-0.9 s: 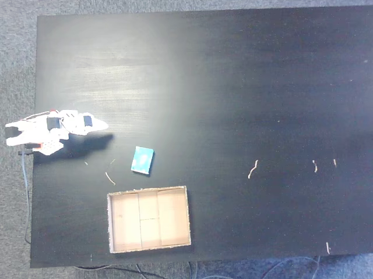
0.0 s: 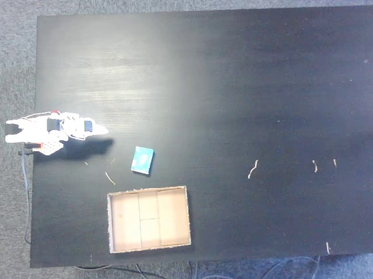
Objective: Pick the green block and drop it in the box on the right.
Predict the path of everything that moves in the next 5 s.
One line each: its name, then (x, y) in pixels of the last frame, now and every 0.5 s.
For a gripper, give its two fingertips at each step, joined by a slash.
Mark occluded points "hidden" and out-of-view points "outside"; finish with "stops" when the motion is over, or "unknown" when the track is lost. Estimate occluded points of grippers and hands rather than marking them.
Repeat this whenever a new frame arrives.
teal green block: (142, 160) (142, 160) (142, 160) (140, 159) (133, 175) (135, 210) (148, 221) stops
gripper: (109, 128)/(109, 128) (122, 156)/(115, 168) (128, 157)/(117, 175) (135, 153)/(131, 163) (133, 156)/(128, 164) (139, 212)/(132, 220) (139, 176)/(132, 190) (108, 118)/(108, 118) (108, 118)/(108, 119) stops

